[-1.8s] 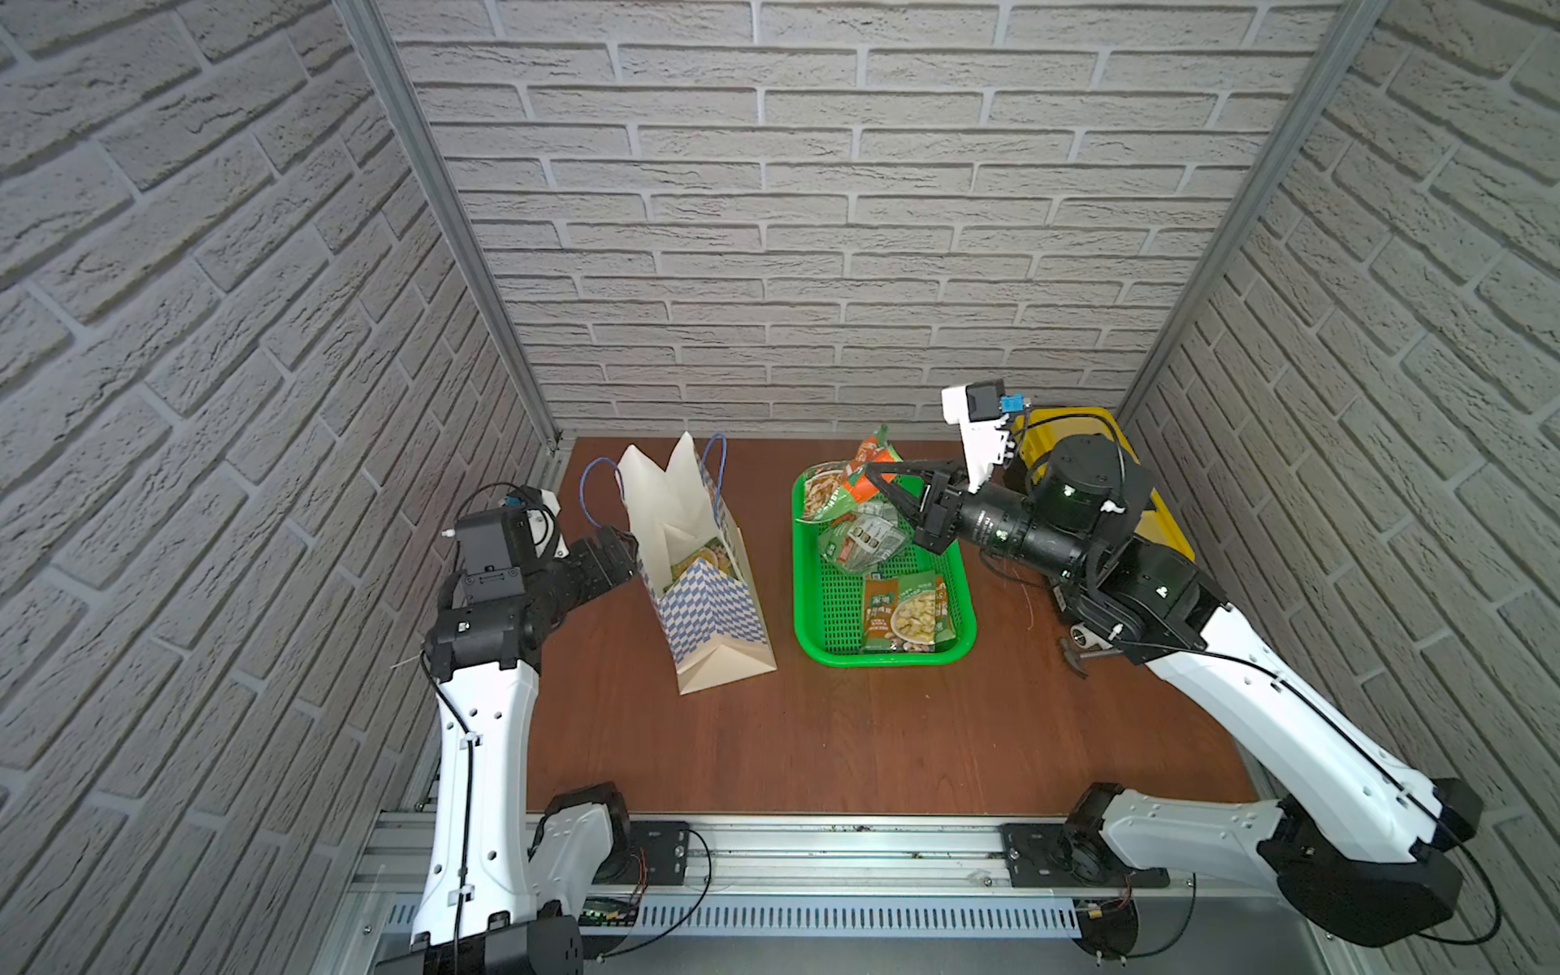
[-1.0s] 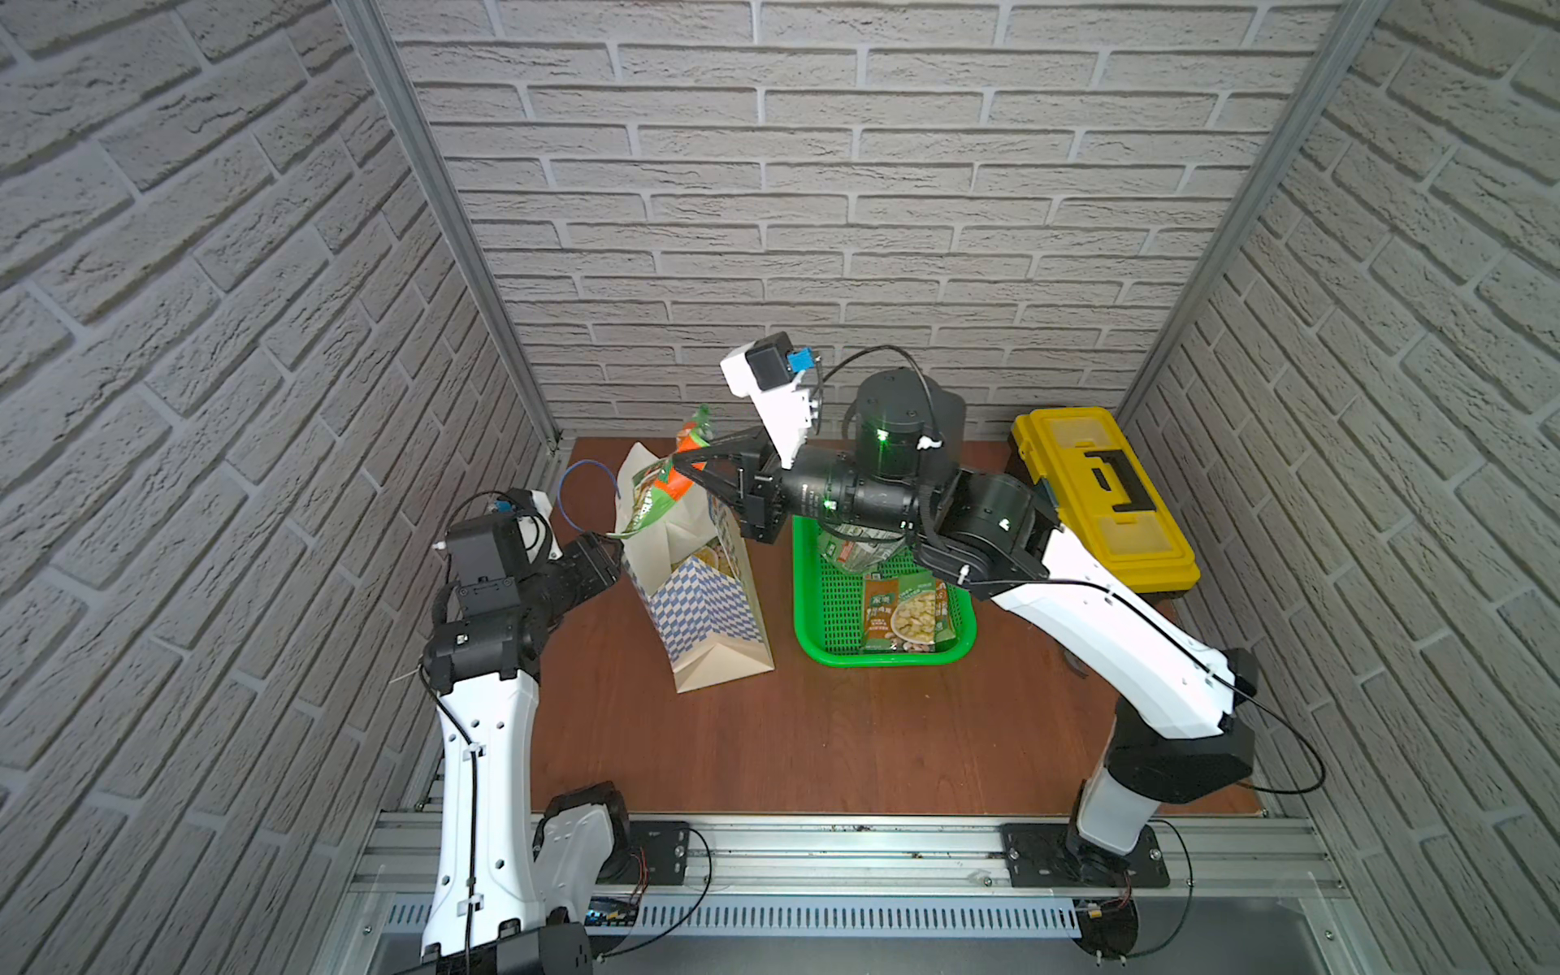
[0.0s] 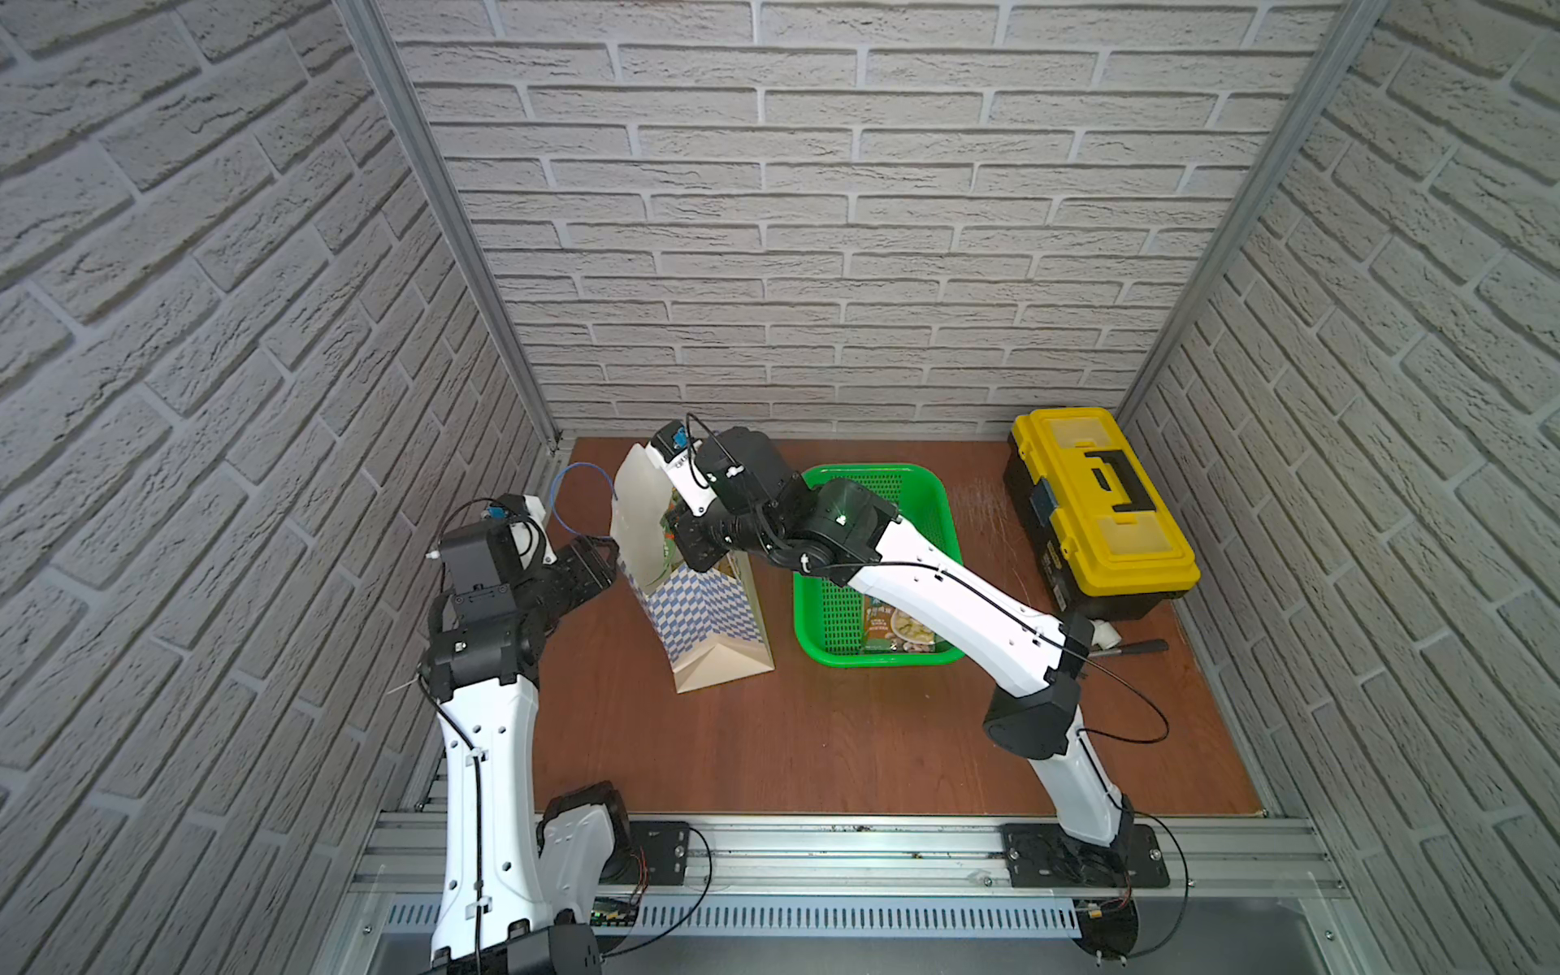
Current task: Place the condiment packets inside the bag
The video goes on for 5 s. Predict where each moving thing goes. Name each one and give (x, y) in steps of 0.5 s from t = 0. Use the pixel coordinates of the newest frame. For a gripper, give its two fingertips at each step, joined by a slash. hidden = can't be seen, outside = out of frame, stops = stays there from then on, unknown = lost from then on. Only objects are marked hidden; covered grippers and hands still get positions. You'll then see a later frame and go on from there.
orange and green condiment packet: (907, 612) (907, 612) (907, 612) (907, 612) (907, 612) (907, 612) (899, 614) (875, 612) (875, 612) (853, 607) (858, 573)
robot's left gripper: (589, 567)/(616, 546) (595, 563)/(620, 543) (601, 561)/(624, 540) (615, 556)/(637, 536) (621, 533)/(655, 511) (575, 553)/(632, 525) stops
robot's right gripper: (666, 513)/(667, 512) (658, 540)/(669, 530) (677, 561)/(699, 540) (777, 548)/(811, 523) (865, 560)/(900, 555) (890, 581)/(933, 576) (877, 610)/(918, 605) (871, 590)/(911, 587) (862, 617)/(899, 618) (858, 602)/(864, 603) (855, 572)/(855, 572)

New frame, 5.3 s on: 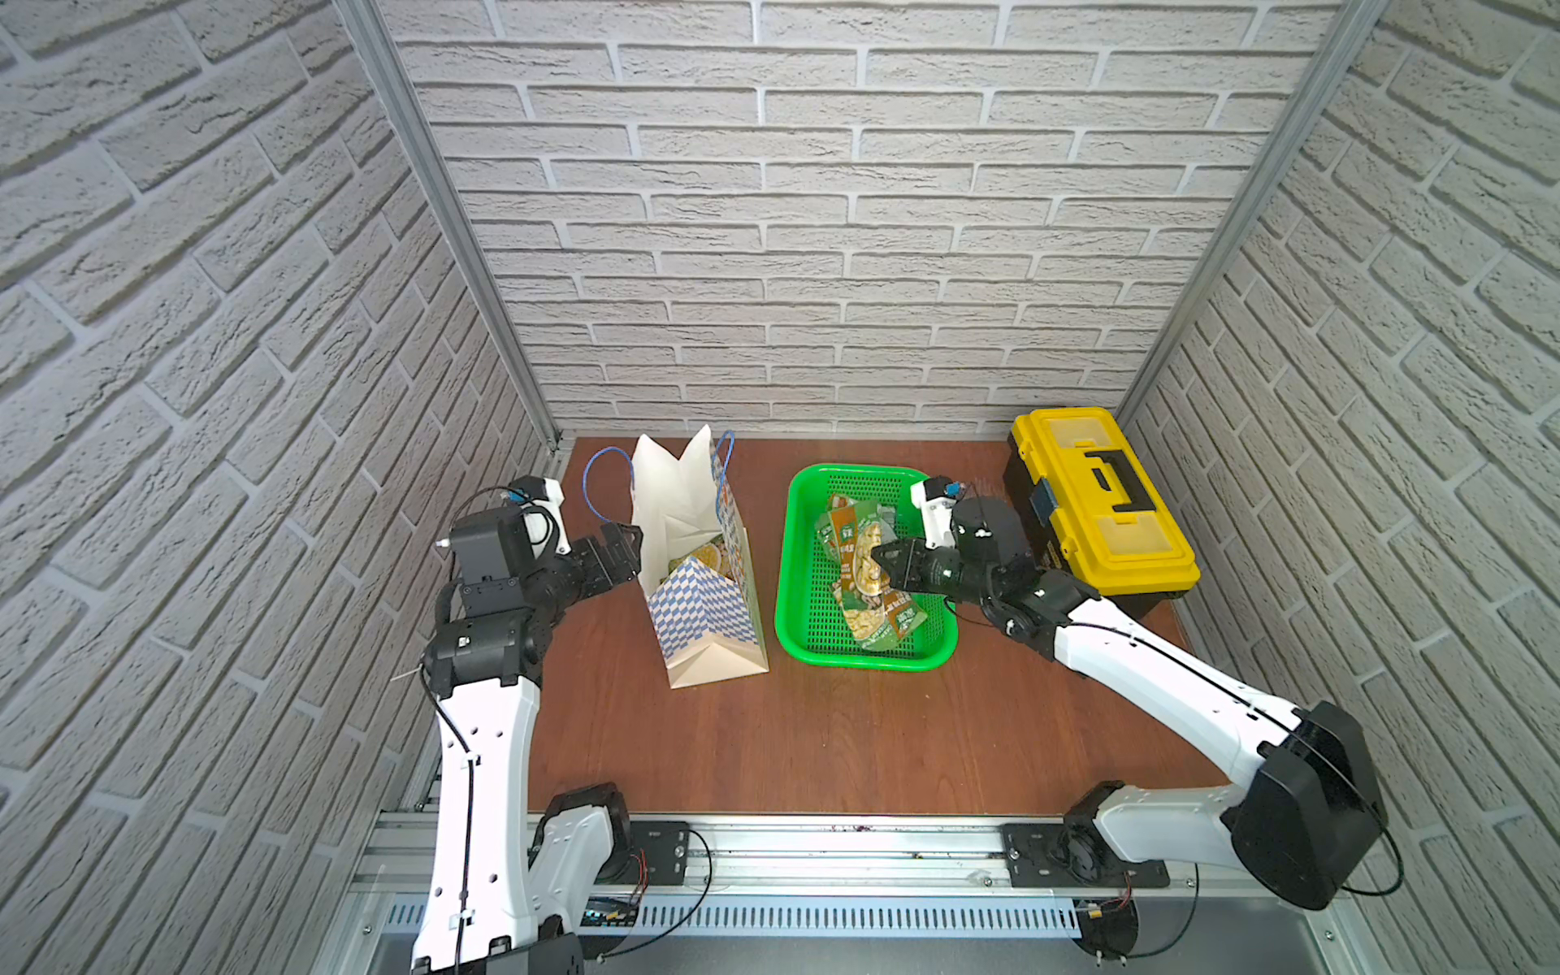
orange and green condiment packet: (860, 553) (846, 509) (799, 466) (732, 450) (695, 464) (688, 492) (680, 519) hidden (702, 556) stops
robot's right gripper: (868, 550)/(869, 550) (870, 510)/(871, 510) (819, 472)/(820, 472) (754, 451)/(755, 451) (705, 453)/(705, 453) (688, 490)/(689, 490) (684, 514)/(685, 513) (667, 521)/(693, 511) (703, 486)/(735, 472) (812, 503)/(845, 494) (854, 528)/(885, 529)

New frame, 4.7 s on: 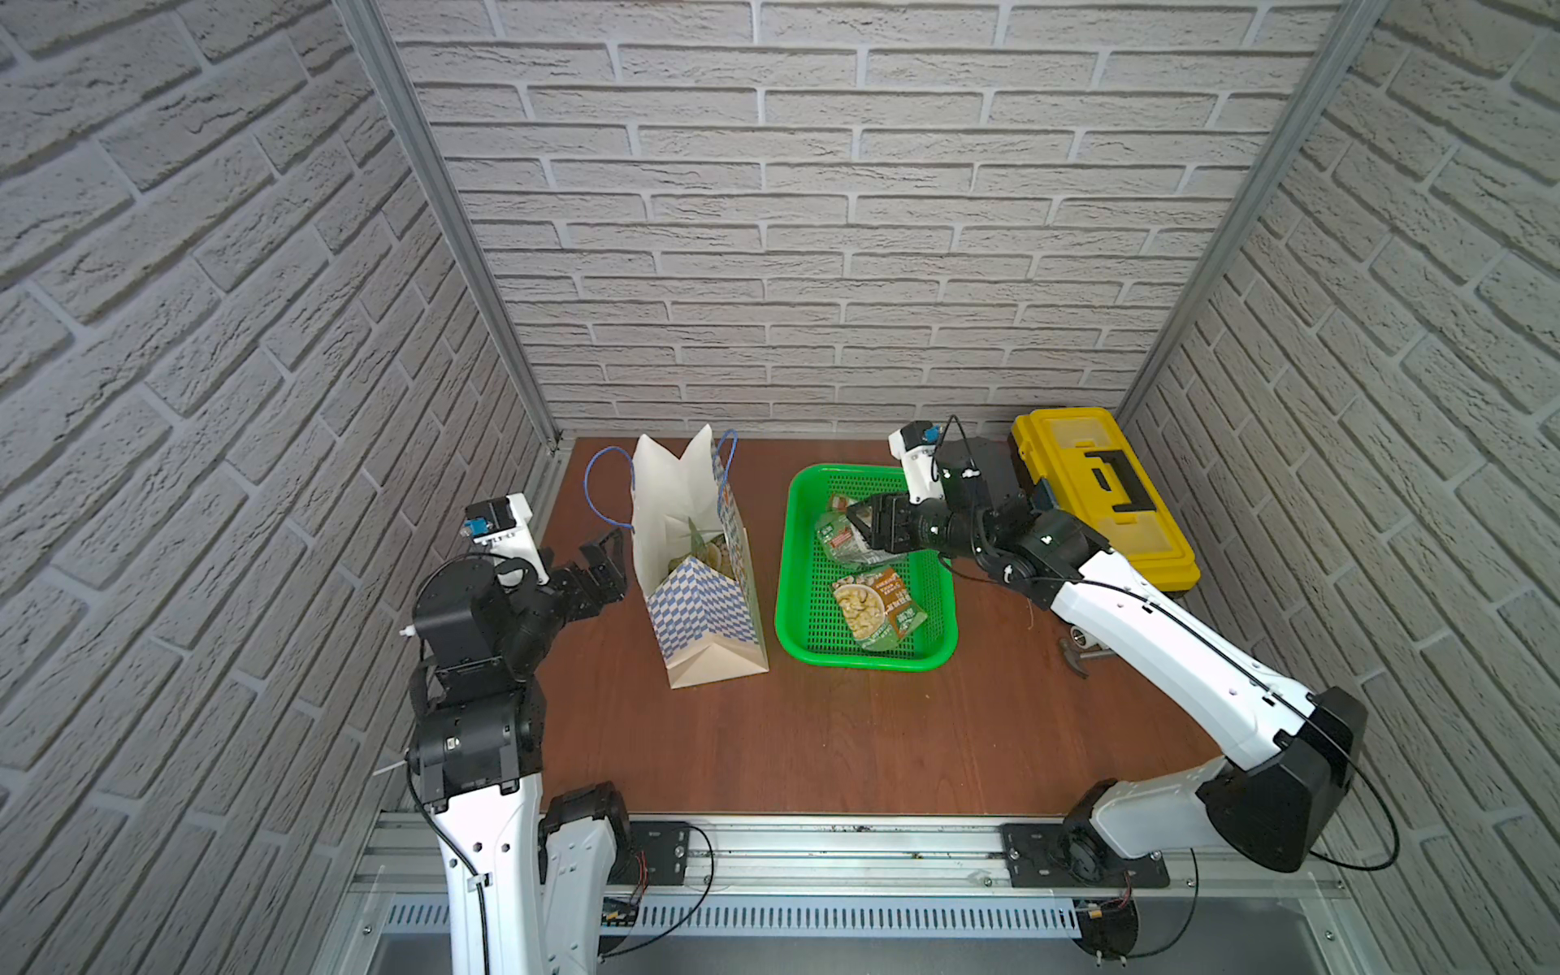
orange and green condiment packet: (880, 609) (880, 609) (880, 609) (880, 609) (876, 611) (877, 612) (877, 612) (861, 612) (858, 601) (852, 564) (829, 517)
robot's right gripper: (843, 509)/(875, 506) (859, 539)/(892, 539) (859, 582)/(901, 580) (869, 588)/(915, 585) (868, 602)/(895, 597) (870, 576)/(876, 576) (870, 587)/(901, 585) (867, 586)/(880, 586) (870, 570)/(871, 570) (872, 540)/(874, 540) (863, 492)/(864, 492)

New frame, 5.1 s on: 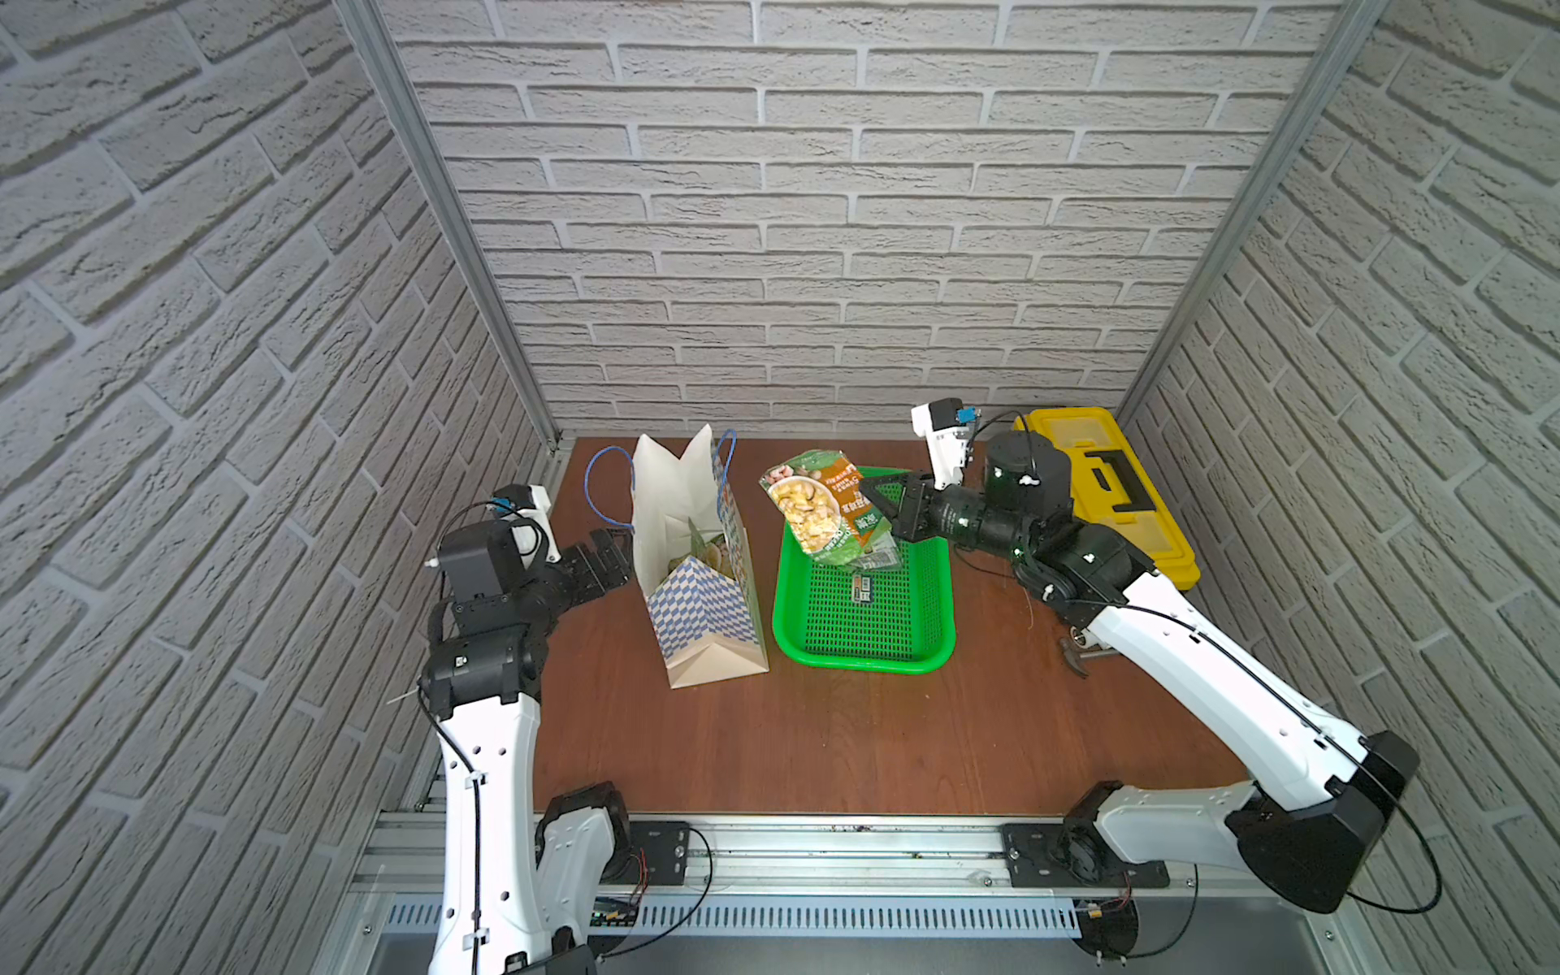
orange and green condiment packet: (824, 507) (770, 475) (715, 481) (661, 487) (661, 511) (667, 534) (682, 556) (693, 559) stops
robot's right gripper: (856, 482)/(856, 482) (815, 451)/(817, 450) (722, 458)/(723, 457) (688, 476)/(690, 475) (710, 509)/(712, 508) (692, 531)/(693, 530) (680, 543)/(709, 524) (706, 535)/(749, 508) (797, 530)/(854, 509) (832, 531)/(888, 523) (837, 539)/(888, 539)

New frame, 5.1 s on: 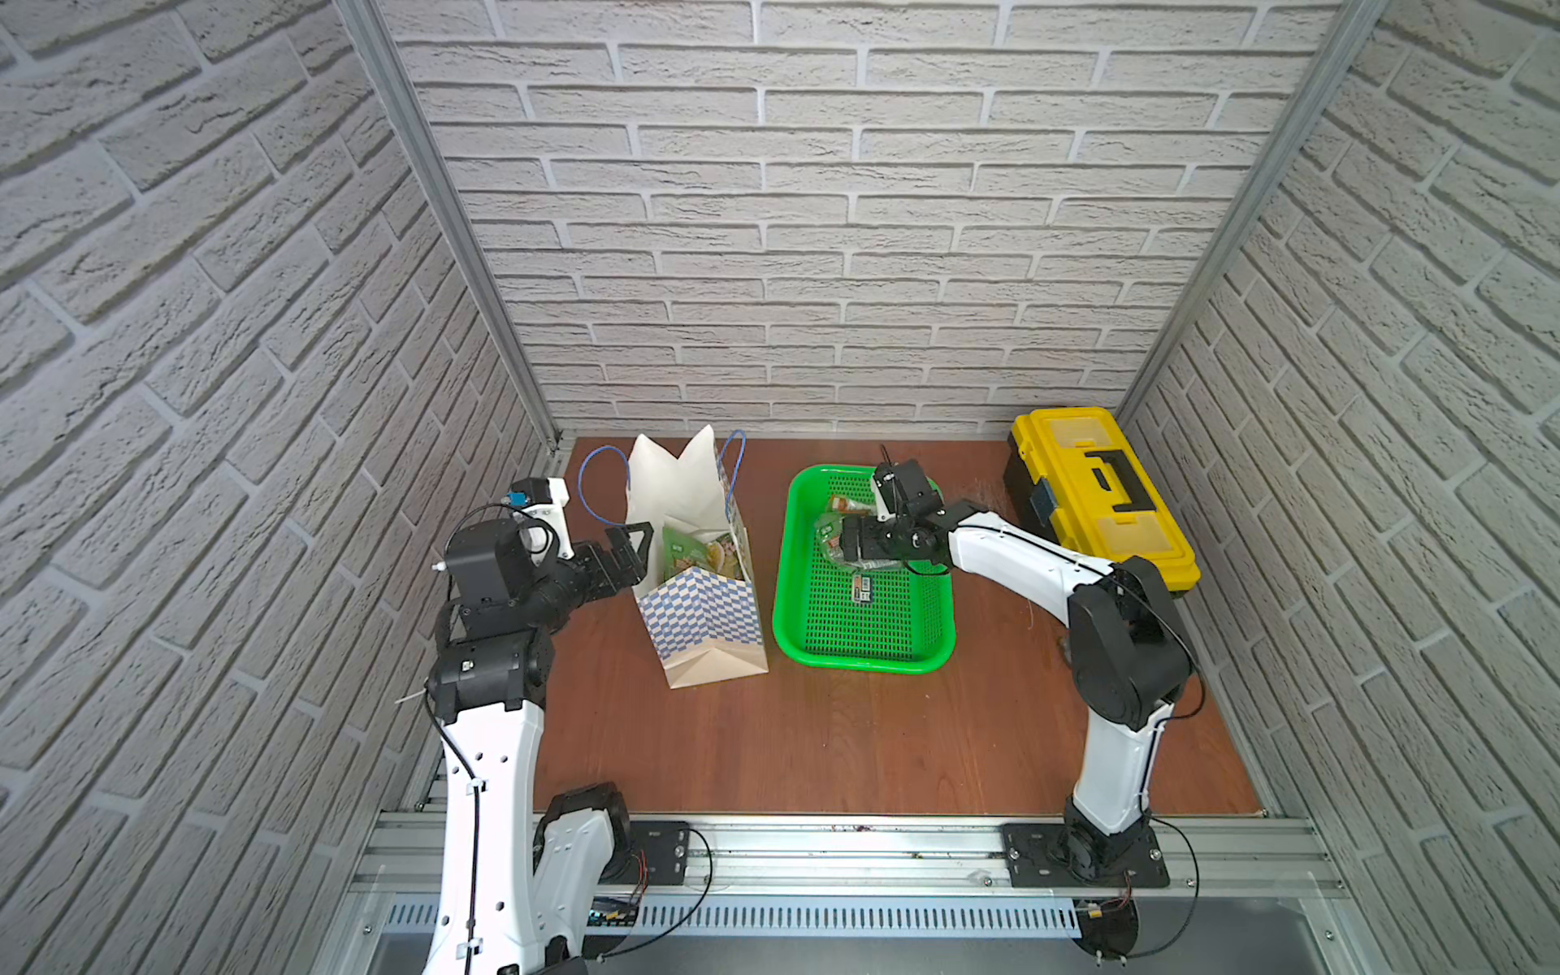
green and white condiment packet: (858, 541) (854, 545) (841, 556) (840, 558) (834, 556) (834, 554) (841, 542) (852, 525) (851, 502) (786, 490) (661, 490)
robot's right gripper: (837, 537)/(888, 538) (826, 550)/(866, 551) (823, 560)/(857, 561) (846, 574)/(877, 571) (835, 586)/(863, 581) (843, 587)/(851, 586) (853, 581)/(856, 580) (861, 564)/(865, 564) (869, 539)/(872, 538) (791, 526)/(795, 524) (692, 528)/(701, 522)

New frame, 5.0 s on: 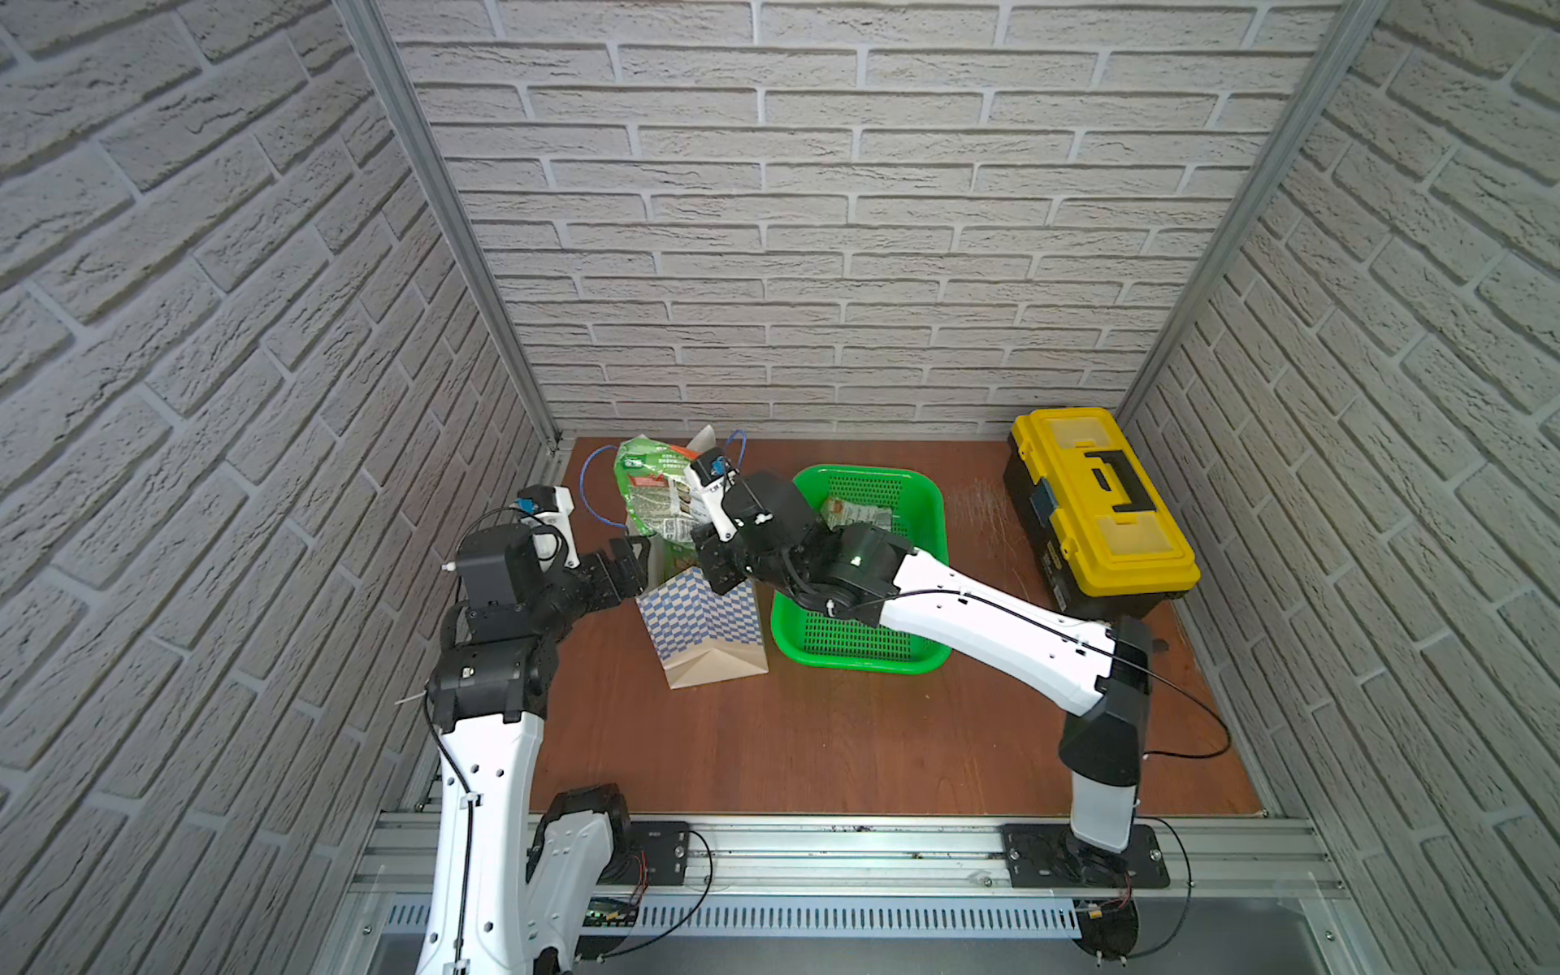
green and white condiment packet: (661, 490) (685, 539) (695, 558) stops
green and white condiment packet: (860, 529) hidden (860, 529) (856, 528) (838, 515) (813, 480) (768, 485) (705, 527) (687, 553) stops
robot's left gripper: (593, 561)/(647, 540) (586, 561)/(636, 540) (584, 561)/(636, 540) (568, 561)/(628, 539) (557, 563)/(619, 537) (520, 595)/(579, 550) (507, 668)/(541, 602) (524, 693)/(548, 626) (528, 681)/(555, 618) (527, 646)/(567, 595) (563, 616)/(612, 586)
robot's right gripper: (692, 528)/(701, 522) (708, 528)/(745, 505) (853, 499)/(893, 497) (857, 528)/(894, 531) (858, 531)/(861, 532) (849, 456)/(853, 456) (763, 470)/(767, 468) (675, 493)/(680, 489) (684, 513)/(730, 472) (902, 508)/(975, 482) (1003, 571)/(1068, 572)

